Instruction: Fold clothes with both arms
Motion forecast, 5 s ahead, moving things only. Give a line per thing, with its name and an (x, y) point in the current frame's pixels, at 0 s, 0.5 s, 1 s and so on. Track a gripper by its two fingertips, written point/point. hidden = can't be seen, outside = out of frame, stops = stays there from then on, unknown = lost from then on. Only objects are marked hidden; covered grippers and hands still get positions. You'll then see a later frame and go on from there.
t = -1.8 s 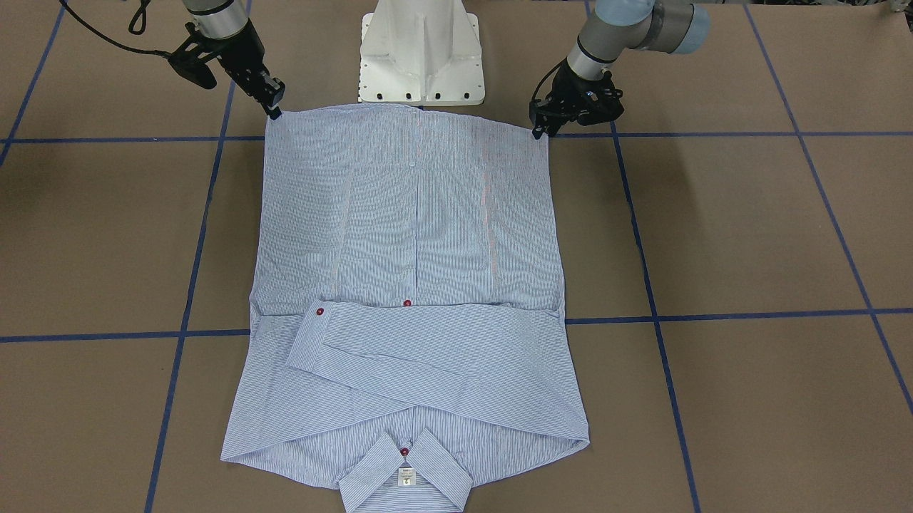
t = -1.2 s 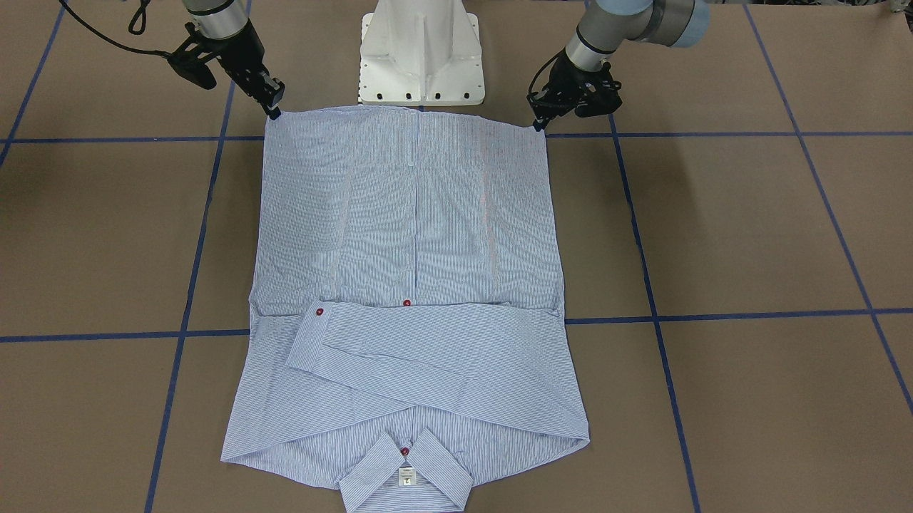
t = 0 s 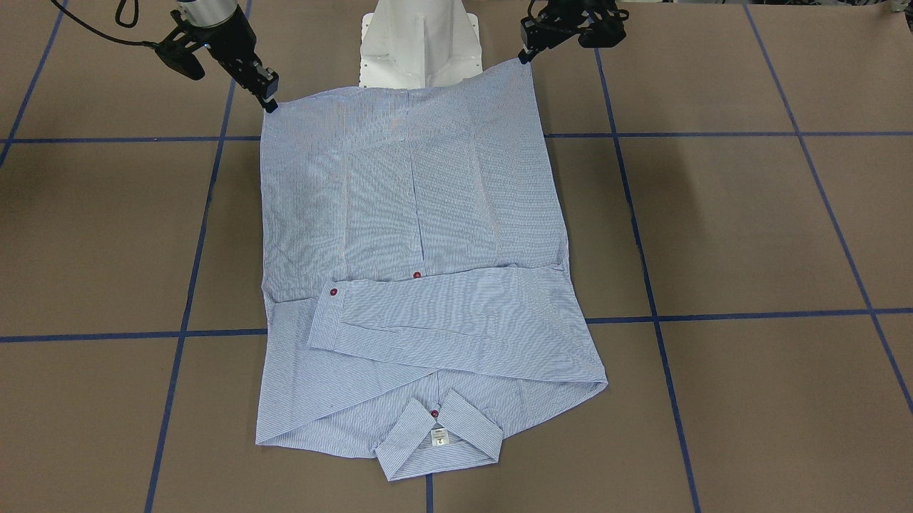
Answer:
light blue striped shirt: (422, 276) (424, 286) (426, 296) (427, 306) (428, 316) (429, 324) (430, 331) (431, 338) (431, 342) stops
robot's left gripper: (521, 62)/(520, 62) (529, 81)/(529, 81) (565, 107)/(565, 107) (597, 141)/(596, 141) (582, 154)/(582, 154) (580, 184)/(579, 184) (597, 247)/(596, 247) (612, 289)/(612, 289) (616, 328)/(616, 328) (618, 352)/(618, 352) (620, 361)/(619, 361)
robot's right gripper: (274, 112)/(273, 111) (262, 126)/(261, 126) (247, 150)/(246, 149) (248, 174)/(247, 173) (248, 187)/(248, 186) (250, 203)/(249, 202) (245, 250)/(244, 249) (253, 300)/(252, 299) (254, 356)/(253, 355) (258, 386)/(257, 384) (262, 398)/(261, 397)

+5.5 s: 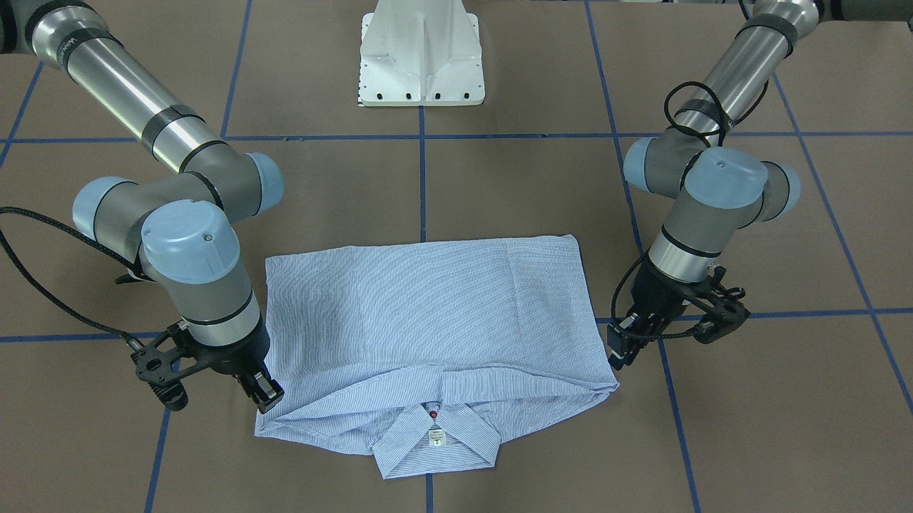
light blue striped shirt: (431, 346) (431, 346) (431, 346) (431, 346) (431, 346) (431, 346) (426, 343) (403, 322) (375, 256) (351, 201) (352, 203)
robot's left gripper: (622, 363)/(614, 367) (621, 364)/(609, 369) (628, 366)/(615, 372) (628, 366)/(615, 372) (630, 367)/(616, 372) (631, 367)/(617, 373) (631, 367)/(617, 372) (630, 367)/(617, 372) (628, 366)/(615, 371) (616, 360)/(603, 365) (576, 289)/(559, 291)
robot's right gripper: (268, 407)/(257, 394) (284, 389)/(264, 367) (285, 300)/(262, 279) (272, 269)/(251, 248) (280, 278)/(262, 256) (281, 279)/(267, 262) (272, 269)/(272, 269) (252, 225)/(251, 225) (267, 120)/(266, 119) (282, 45)/(274, 41) (285, 66)/(252, 44)

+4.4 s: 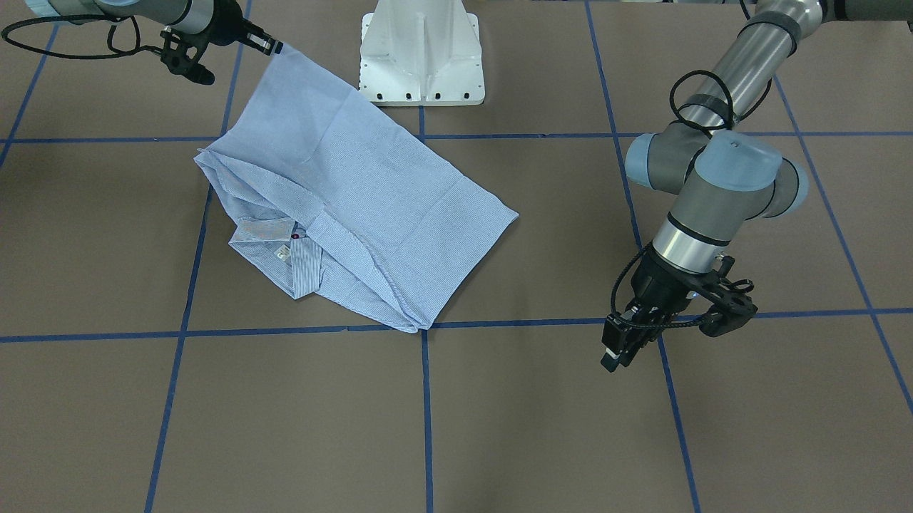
light blue striped shirt: (351, 201) (352, 203) (353, 204) (354, 205) (354, 205) (355, 206) (361, 208) (366, 210) (375, 221) (398, 257) (419, 292)
robot's left gripper: (620, 363)/(607, 368) (583, 304)/(568, 306) (536, 232)/(519, 237) (514, 211)/(498, 218) (510, 206)/(493, 214) (510, 208)/(494, 215) (505, 215)/(502, 217) (506, 214)/(506, 214) (523, 251)/(523, 251) (537, 357)/(537, 357) (521, 404)/(520, 405)
robot's right gripper: (280, 48)/(277, 46) (285, 58)/(254, 39) (297, 141)/(266, 118) (307, 204)/(276, 183) (312, 212)/(281, 193) (310, 214)/(279, 195) (307, 216)/(276, 197) (305, 217)/(274, 197) (304, 218)/(273, 198) (302, 223)/(272, 204) (310, 231)/(280, 213)

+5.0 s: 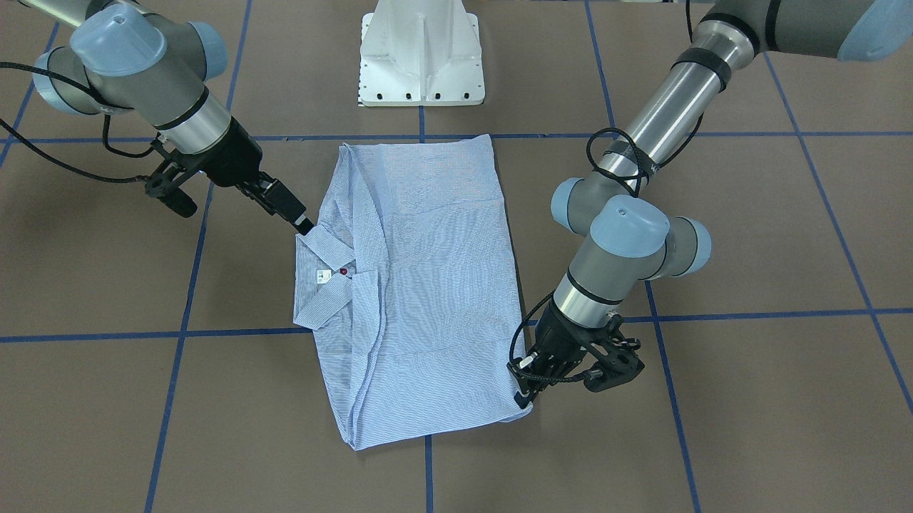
robot's left gripper: (521, 403)/(521, 404) (551, 418)/(529, 424) (653, 383)/(623, 386) (692, 361)/(663, 360) stops
robot's right gripper: (309, 231)/(279, 213) (336, 229)/(304, 215) (390, 211)/(353, 199) (397, 189)/(384, 189) (386, 192)/(386, 192) (364, 201)/(364, 201) (309, 197)/(309, 197) (317, 186)/(317, 186) (339, 179)/(337, 178) (364, 173)/(340, 156) (362, 170)/(337, 152)

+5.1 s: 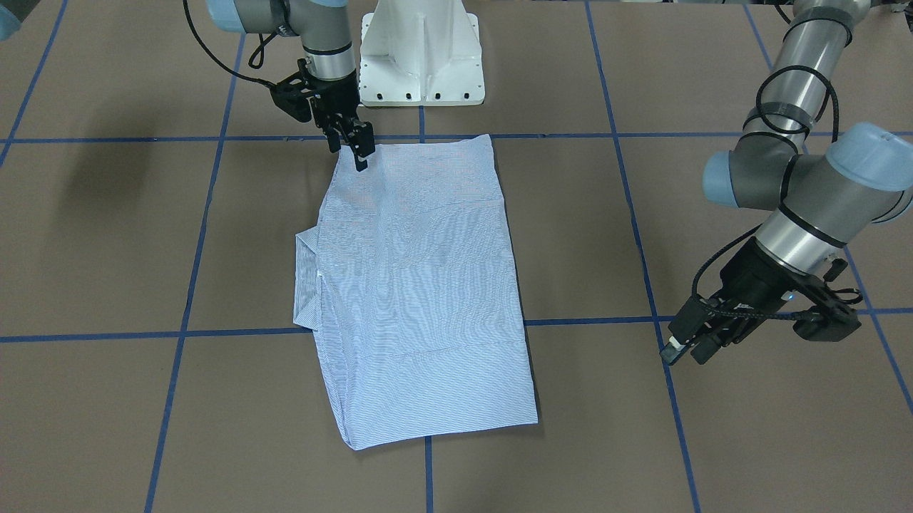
robot's left gripper: (695, 360)/(666, 361) (695, 360)/(666, 360) (695, 360)/(666, 360) (695, 360)/(666, 360) (694, 360)/(666, 360) (683, 352)/(656, 353) (585, 264)/(566, 265) (538, 179)/(523, 179) (515, 157)/(499, 159) (508, 147)/(491, 150) (501, 143)/(486, 145)
robot's right gripper: (362, 170)/(337, 153) (357, 178)/(333, 161) (358, 180)/(336, 164) (360, 180)/(342, 167) (355, 171)/(355, 171) (358, 161)/(357, 161) (362, 148)/(361, 148) stops

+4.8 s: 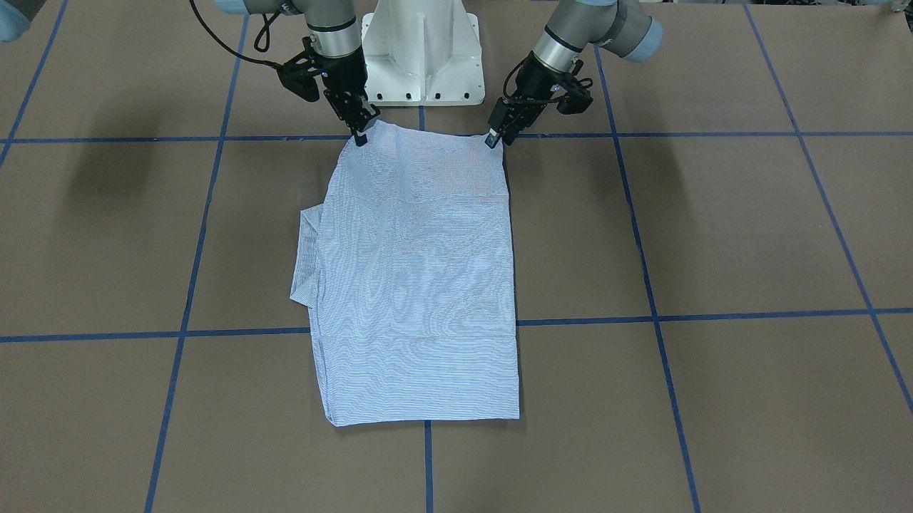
light blue striped shirt: (414, 281) (413, 279) (412, 274) (410, 232) (408, 199) (408, 219) (412, 237) (418, 255) (422, 270) (420, 277) (418, 284)
robot's left gripper: (503, 144)/(487, 147) (496, 144)/(488, 145) (488, 133)/(487, 133) (473, 74)/(473, 74) (471, 49)/(471, 49) (476, 99)/(475, 99) (490, 158)/(490, 158) (504, 228)/(504, 229) (523, 283)/(523, 283) (528, 314)/(528, 314) (560, 339)/(551, 347)
robot's right gripper: (362, 145)/(361, 145) (361, 146)/(360, 145) (358, 143)/(357, 142) (343, 111)/(343, 110) (330, 86)/(329, 86) (337, 133)/(337, 132) (322, 171)/(322, 170) (340, 236)/(340, 235) (352, 288)/(352, 287) (357, 321)/(356, 321) (357, 364)/(338, 344)

